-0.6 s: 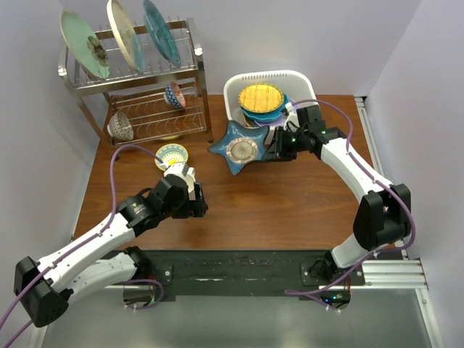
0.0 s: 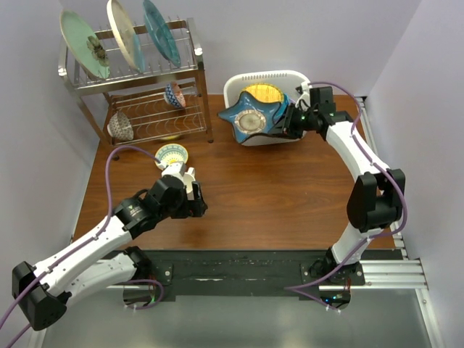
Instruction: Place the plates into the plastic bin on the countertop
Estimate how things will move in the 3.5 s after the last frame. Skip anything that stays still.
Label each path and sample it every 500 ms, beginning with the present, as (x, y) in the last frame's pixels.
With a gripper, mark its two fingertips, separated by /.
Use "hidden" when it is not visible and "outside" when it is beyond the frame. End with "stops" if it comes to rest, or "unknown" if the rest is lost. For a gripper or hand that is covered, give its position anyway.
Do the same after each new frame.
blue star-shaped plate: (251, 118) (257, 107) (263, 95) stops
robot's right gripper: (269, 133)/(271, 134) (274, 116)/(276, 117) (276, 111)/(278, 113) (277, 111)/(279, 113) (274, 106)/(280, 112) (271, 103)/(283, 114) (275, 95)/(289, 107) (282, 94)/(300, 104)

